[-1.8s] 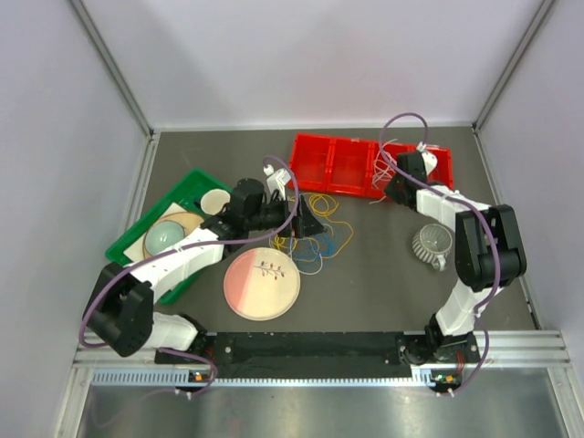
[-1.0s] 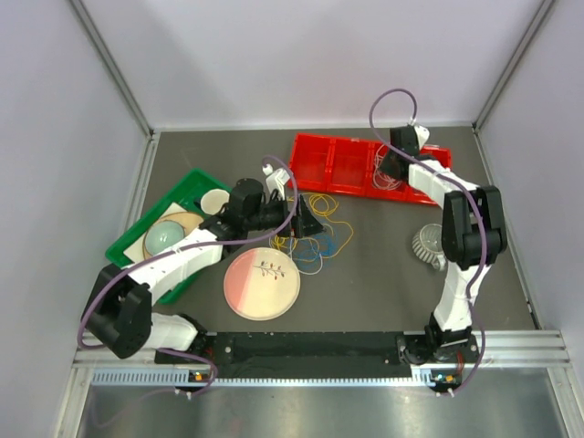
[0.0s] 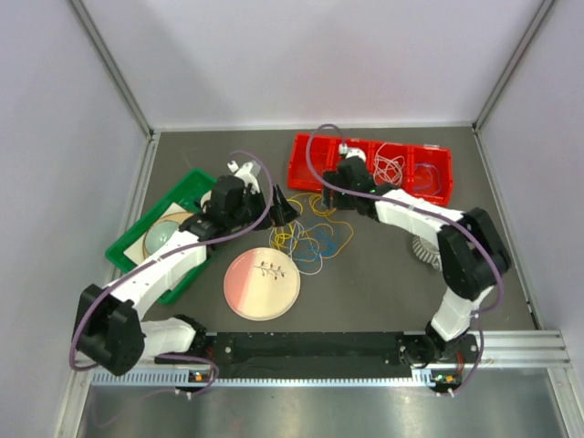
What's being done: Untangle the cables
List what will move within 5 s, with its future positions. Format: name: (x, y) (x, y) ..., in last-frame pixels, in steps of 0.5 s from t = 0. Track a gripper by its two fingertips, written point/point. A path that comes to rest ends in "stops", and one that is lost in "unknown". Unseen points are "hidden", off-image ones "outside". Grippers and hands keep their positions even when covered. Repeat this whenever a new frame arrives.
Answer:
thin yellow cable: (322, 204) (322, 204) (323, 198) (327, 181) (338, 163) (347, 164) (345, 164) hidden hidden hidden (348, 163)
robot's left gripper: (274, 218)/(298, 214) (261, 213)/(286, 208) (262, 215)/(287, 210) (262, 215)/(287, 210) (272, 225)/(295, 220) (273, 224)/(296, 219) (272, 224)/(295, 220) (271, 224)/(294, 220) (275, 230)/(302, 228) (266, 223)/(294, 223) (278, 213)/(297, 213)
robot's right gripper: (322, 200)/(344, 200) (303, 204)/(322, 201) (312, 205)/(312, 205) (327, 168)/(327, 168) (346, 135)/(346, 135) (344, 143)/(344, 143) (342, 148)/(345, 148) (333, 154)/(347, 152) (336, 178)/(354, 179) (341, 188)/(358, 189) (341, 195)/(359, 196)

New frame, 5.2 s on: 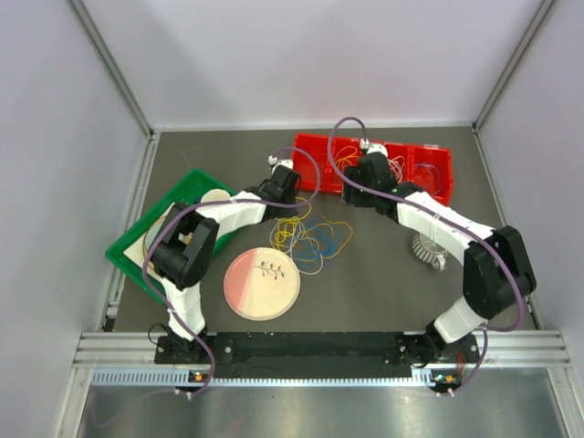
bright yellow cable: (289, 225) (290, 223) (290, 222) (290, 224) (291, 220) (297, 191) (301, 181) (301, 188) (296, 193) (300, 187) (294, 162)
white cable: (299, 246) (299, 246) (299, 246) (299, 246) (299, 240) (312, 244) (319, 245) (322, 239) (323, 236) (324, 241) (339, 244)
robot's left gripper: (288, 211)/(289, 211) (301, 186)/(301, 186) (271, 188)/(301, 191) (273, 210)/(300, 215) (289, 207)/(289, 207) (291, 159)/(291, 159) (293, 157)/(293, 157) (297, 170)/(297, 170) (298, 167)/(298, 167) (291, 160)/(291, 160) (289, 138)/(289, 138)
robot's right gripper: (342, 196)/(360, 197) (341, 203)/(359, 204) (333, 215)/(350, 216) (333, 215)/(351, 216) (333, 215)/(351, 215) (321, 219)/(338, 220) (317, 228)/(334, 229) (306, 202)/(326, 204) (294, 191)/(306, 192) (313, 205)/(313, 205) (357, 244)/(357, 244)

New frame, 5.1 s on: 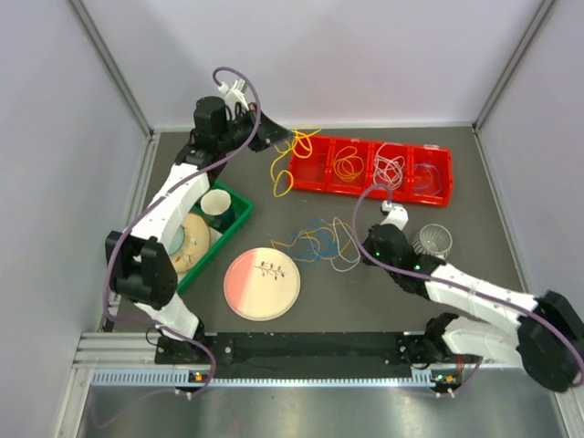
bright yellow cable: (293, 158) (332, 151) (346, 144) (348, 154) (349, 161) stops
white cable: (341, 245) (358, 264) (360, 264) (361, 265) (361, 266) (361, 265) (360, 262) stops
robot's left gripper: (292, 133)/(292, 133) (335, 129)/(335, 129) (345, 118)/(345, 118) (350, 139)/(350, 139) (341, 146)/(352, 143) (338, 135)/(351, 133) (312, 152)/(335, 153) (286, 223)/(312, 228) (284, 239)/(305, 243) (291, 233)/(306, 236) (303, 225)/(303, 225)
robot's right gripper: (361, 246)/(361, 246) (377, 244)/(377, 244) (378, 251)/(378, 251) (381, 257)/(381, 257) (381, 259)/(381, 259) (381, 259)/(381, 259) (368, 239)/(368, 239) (361, 237)/(361, 237) (359, 238)/(359, 238) stops

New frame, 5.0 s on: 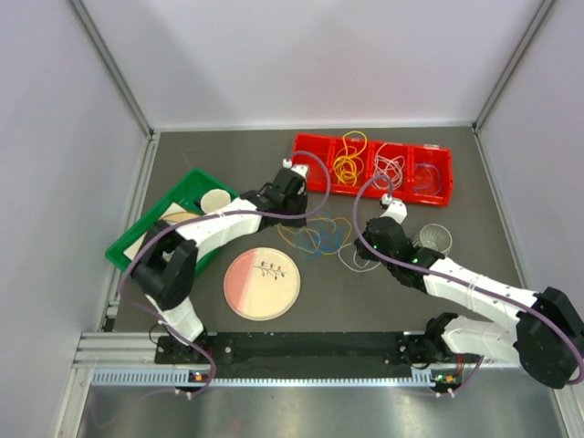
white cable: (360, 257) (370, 261) (376, 261) stops
thin yellow cable: (316, 235) (320, 216) (317, 207) (314, 211) (315, 230) (315, 234) (315, 234) (315, 234) (317, 232) (318, 214) (311, 209)
thin blue cable: (318, 234) (324, 202) (324, 192) (320, 195) (308, 234) (306, 242) (306, 242) (306, 242) (308, 240) (313, 195) (311, 187)
thin blue cable: (319, 242) (321, 226) (319, 222) (319, 226) (314, 247) (313, 251) (313, 251) (313, 251) (316, 249) (316, 221) (315, 216)
robot's left gripper: (304, 222)/(304, 222) (310, 176)/(310, 176) (316, 180)/(316, 180) (313, 180)/(313, 180) (287, 201)/(313, 202) (291, 226)/(307, 228) (290, 221)/(309, 225) (295, 226)/(303, 227) (303, 222)/(303, 222) (305, 169)/(305, 169) (304, 167)/(304, 167)
robot's right gripper: (356, 241)/(356, 241) (359, 259)/(360, 259) (325, 231)/(341, 233) (323, 232)/(323, 232) (353, 242)/(358, 243) (351, 245)/(357, 246) (350, 246)/(356, 247) (348, 247)/(354, 248) (348, 247)/(354, 248) (350, 246)/(355, 247) (330, 230)/(345, 232)

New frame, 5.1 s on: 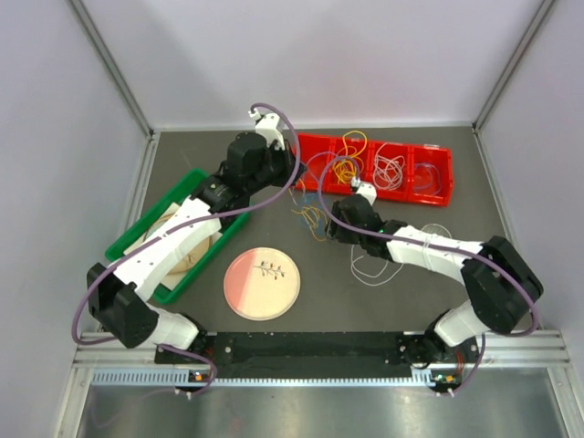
thin yellow cable: (310, 208) (308, 200) (302, 206) (334, 205) (387, 202) (421, 210) (423, 211) (375, 223) (342, 230) (323, 235) (320, 235)
thin blue cable: (310, 185) (307, 181) (302, 181) (289, 169) (292, 176) (278, 184) (264, 189) (263, 188) (271, 176) (281, 170) (281, 170)
thin blue cable: (315, 215) (308, 210) (305, 213) (317, 202) (332, 200) (310, 211) (298, 211) (286, 215) (279, 206) (279, 200) (279, 200)
robot's left gripper: (304, 167)/(304, 167) (303, 160)/(303, 160) (300, 158)/(300, 158) (263, 143)/(263, 143) (265, 163)/(265, 163) (253, 167)/(253, 167) (234, 177)/(234, 177) (239, 179)/(239, 179) (258, 155)/(258, 155) (263, 156)/(263, 156) (263, 156)/(263, 156)
robot's right gripper: (327, 229)/(342, 231) (309, 231)/(323, 236) (312, 235)/(312, 235) (379, 223)/(379, 223) (466, 209)/(466, 209) (498, 216)/(498, 216) (504, 218)/(504, 218) (452, 216)/(452, 216) (390, 232)/(397, 233) (339, 234)/(353, 233) (297, 229)/(311, 226)

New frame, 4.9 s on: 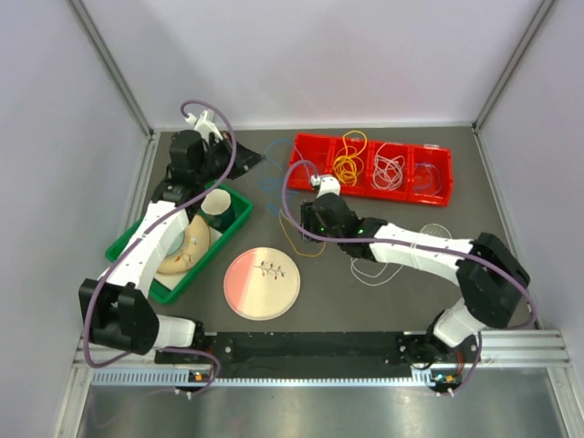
thin yellow cable: (320, 235) (317, 235) (330, 241) (355, 248) (365, 249) (367, 248) (369, 249) (369, 249) (369, 249) (369, 249) (367, 245)
thin blue cable: (281, 170) (278, 168) (276, 166) (260, 169) (247, 162) (302, 160) (310, 150) (312, 155) (314, 161) stops
thin blue cable: (279, 200) (279, 200) (298, 206) (342, 220) (358, 220) (363, 226) stops
robot's left gripper: (264, 156)/(264, 156) (263, 156)/(263, 156) (259, 153)/(259, 153) (241, 149)/(241, 149) (230, 141)/(230, 141) (288, 126)/(288, 126) (306, 124)/(306, 124) (302, 145)/(319, 141) (314, 172)/(330, 176) (342, 217)/(355, 231) (363, 223)/(363, 223)
robot's right gripper: (300, 228)/(314, 226) (282, 224)/(283, 223) (307, 228)/(307, 228) (355, 236)/(355, 236) (383, 239)/(383, 239) (387, 246)/(387, 246) (390, 251)/(390, 251) stops

